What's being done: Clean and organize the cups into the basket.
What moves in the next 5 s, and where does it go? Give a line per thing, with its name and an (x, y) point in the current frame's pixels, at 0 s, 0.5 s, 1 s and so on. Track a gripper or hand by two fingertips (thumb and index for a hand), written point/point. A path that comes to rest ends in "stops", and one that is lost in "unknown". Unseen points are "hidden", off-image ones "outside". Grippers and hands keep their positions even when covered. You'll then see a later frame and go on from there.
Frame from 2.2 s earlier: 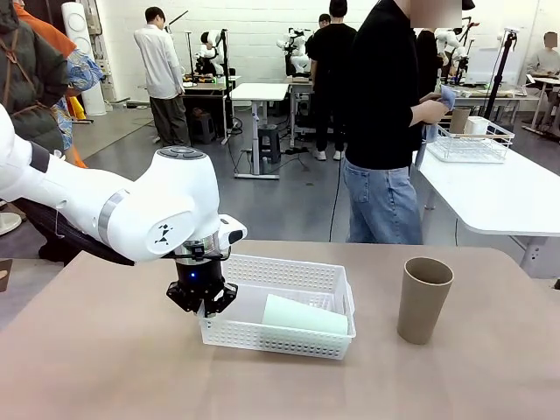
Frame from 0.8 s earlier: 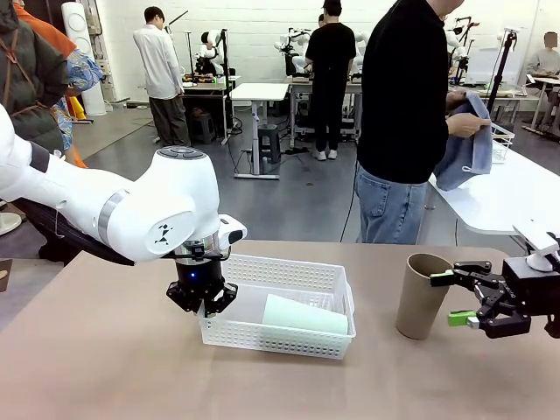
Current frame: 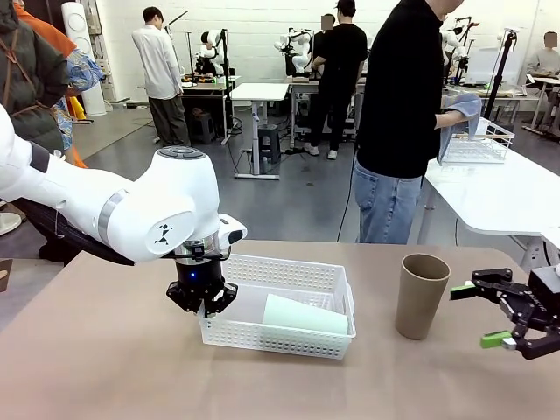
brown cup: (421, 296) (421, 296) (421, 296) (417, 293) (418, 293) (419, 291) (419, 291) (417, 291) (411, 289) (410, 291) (426, 277)
blue towel: (460, 122) (458, 125) (466, 125) (477, 115) (482, 118) (475, 116) stops
hand on the left: (457, 100)/(463, 108) (454, 101)/(463, 108) (466, 87)/(472, 93) (449, 90)/(458, 94) (448, 93)/(456, 97) (445, 94)/(454, 98) outside outside outside (448, 97)/(456, 101) (448, 98)/(456, 101)
hand on the right: (460, 114)/(467, 118) (463, 113)/(474, 112) (470, 102)/(482, 97) (463, 88)/(473, 83) (470, 89)/(481, 84) (470, 90)/(481, 86) (466, 90)/(478, 86) (463, 92)/(481, 88) (457, 93)/(494, 92) (458, 90)/(496, 88) (458, 89)/(495, 86)
robot's right gripper: (451, 297)/(477, 340) (488, 292)/(513, 336) (459, 295)/(474, 325) (441, 288)/(454, 314) (441, 288)/(455, 313) (435, 290)/(447, 314) (430, 292)/(441, 314) (416, 289)/(427, 311) (400, 285)/(412, 307) (390, 294)/(396, 303) (393, 297)/(400, 308)

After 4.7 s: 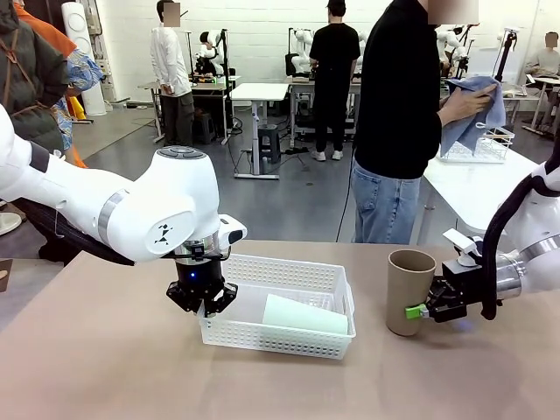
brown cup: (409, 292) (437, 267) (464, 242) (476, 228) (463, 226) (389, 213) (348, 213) (340, 224) (331, 235) (318, 245) (302, 256)
blue towel: (473, 115) (473, 115) (473, 115) (473, 117) (473, 114) hidden hidden hidden (472, 129) (466, 135) (459, 142)
hand on the right: (458, 88)/(496, 86) (458, 89)/(495, 86) (458, 89)/(494, 87) (459, 91)/(494, 89) (455, 89)/(489, 86) outside outside outside (466, 96)/(479, 102) outside outside
robot's right gripper: (393, 299)/(398, 306) (397, 298)/(401, 304) (433, 251)/(451, 273) (449, 231)/(467, 254) (444, 234)/(462, 258) (369, 203)/(380, 222) (343, 238)/(347, 248) (334, 247)/(337, 258) (334, 247)/(337, 258) (329, 248)/(326, 262) (311, 258)/(306, 273)

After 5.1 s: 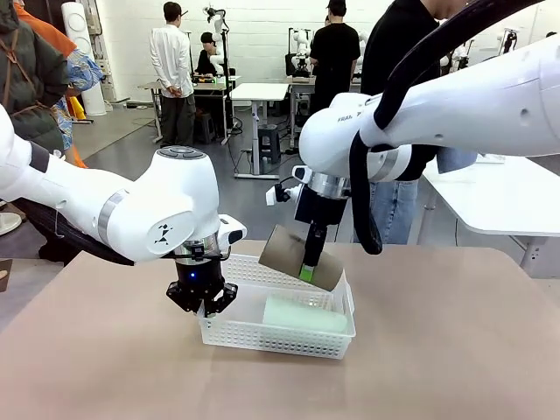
brown cup: (300, 259) (295, 275) (297, 276) (303, 279) (302, 289) (301, 295) stops
brown cup: hidden hidden hidden hidden hidden hidden hidden (463, 122) (467, 124) (471, 138) (454, 187)
blue towel: (458, 143) (454, 144) (451, 144) (451, 144) (452, 145) (455, 145) (461, 142) (466, 138) (475, 137) (471, 138) (458, 143)
hand on the left: outside outside outside outside outside outside outside (460, 101)/(470, 107) (467, 101)/(476, 107) (468, 102)/(477, 111) (464, 103)/(472, 125)
hand on the right: outside outside outside outside outside outside outside (481, 91)/(497, 102) (481, 99)/(499, 108) (477, 125)/(501, 125) (446, 187)/(473, 182)
robot's right gripper: (308, 262)/(304, 277) (302, 281)/(298, 294) (305, 279)/(301, 291) (312, 284)/(308, 295) (315, 284)/(310, 296) (316, 282)/(311, 294) (347, 263)/(344, 282) (404, 280)/(412, 311) (410, 284)/(420, 316) (410, 282)/(420, 315) (464, 250)/(467, 278)

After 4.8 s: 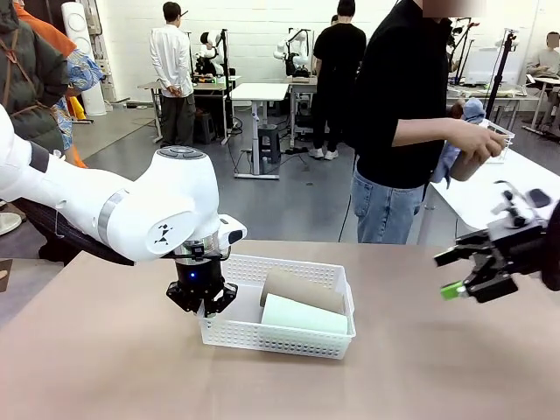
brown cup: (473, 156) (431, 234) (416, 298) stops
blue towel: (457, 140) (458, 146) (457, 147) (458, 145) (448, 141) (435, 136) (440, 137) (445, 137) (455, 142) (469, 146) (489, 141)
hand on the left: (464, 102)/(471, 117) (465, 104)/(473, 131) (465, 105)/(471, 127) (465, 104)/(469, 125) (456, 103)/(460, 117) (444, 101)/(450, 108) (450, 103)/(455, 109) (456, 105)/(461, 111) (467, 105)/(472, 111) (481, 98)/(487, 105) (492, 90)/(496, 98)
hand on the right: (470, 157)/(503, 144) (416, 228)/(436, 232) (390, 271)/(400, 277) (404, 248)/(428, 257) (440, 182)/(461, 191) (449, 111)/(451, 122) (455, 113)/(456, 123) (461, 115)/(461, 125) (476, 116)/(479, 125) (501, 112)/(508, 118) (527, 104)/(532, 110)
robot's right gripper: (439, 262)/(443, 291) (493, 248)/(502, 278) (498, 254)/(509, 285) (498, 253)/(509, 284) (497, 253)/(508, 284) (497, 253)/(508, 284) (473, 280)/(484, 309) (452, 290)/(461, 319) (450, 292)/(459, 321) (450, 290)/(458, 319) (442, 293)/(450, 320)

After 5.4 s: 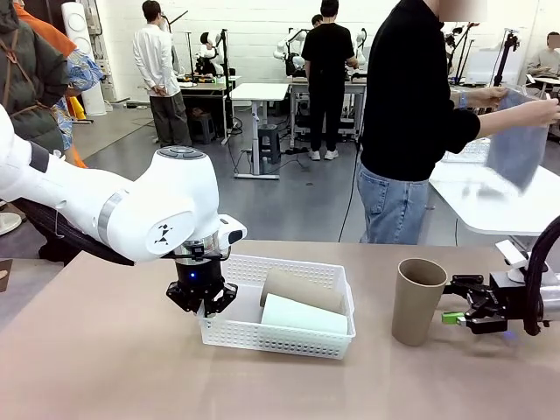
brown cup: (417, 301) (413, 301) (402, 301) (401, 302) (400, 303) (400, 303) (398, 303) (395, 302) (394, 302) (394, 303) (412, 284)
blue towel: (517, 138) (512, 160) (484, 186) (488, 187) (493, 189) (494, 185) (499, 189) (504, 193) (508, 194) stops
hand on the left: (506, 89)/(507, 99) (484, 108)/(486, 118) outside outside outside (464, 164)/(474, 164) outside (474, 182)/(489, 187) (454, 171)/(461, 168) outside outside
hand on the right: (556, 101)/(558, 109) (529, 141)/(535, 155) (525, 188)/(528, 202) (513, 187)/(518, 199) (481, 176)/(486, 186) (489, 177)/(498, 184) (504, 177)/(516, 184) (496, 188)/(508, 196) (478, 177)/(484, 187) (429, 219)/(418, 224) (425, 218)/(410, 223)
robot's right gripper: (433, 291)/(442, 318) (424, 284)/(432, 307) (407, 282)/(416, 304) (409, 283)/(417, 305) (405, 289)/(417, 313) (407, 292)/(419, 317) (395, 299)/(410, 324) (390, 300)/(405, 326) (377, 303)/(393, 329) (375, 317)/(378, 320) (388, 296)/(401, 317)

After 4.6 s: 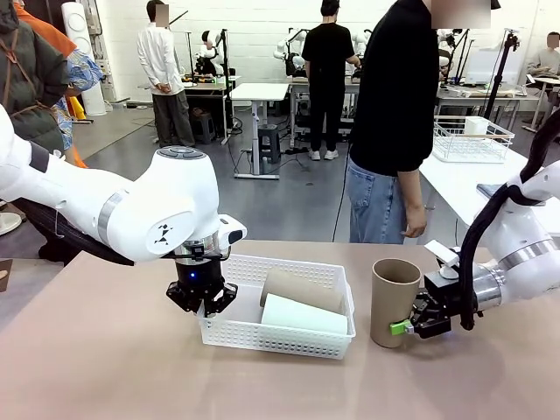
brown cup: (394, 303) (417, 279) (438, 240) (436, 248) (384, 231) (333, 249) (311, 260) (309, 281) (312, 287) (312, 287) (307, 285)
hand on the right: (418, 230)/(403, 234) (427, 214)/(412, 220) (418, 221)/(405, 225) (418, 226)/(408, 231) (432, 224)/(423, 233) (434, 237)/(420, 243) (434, 235)/(420, 241) (429, 235)/(415, 240) (429, 234)/(414, 239) (429, 233)/(414, 238) outside
robot's right gripper: (375, 315)/(379, 321) (396, 286)/(407, 305) (420, 236)/(427, 248) (414, 255)/(421, 269) (387, 235)/(383, 260) (341, 258)/(338, 281) (321, 267)/(321, 288) (318, 287)/(319, 309) (318, 286)/(321, 312) (318, 284)/(320, 310) (331, 257)/(337, 287)

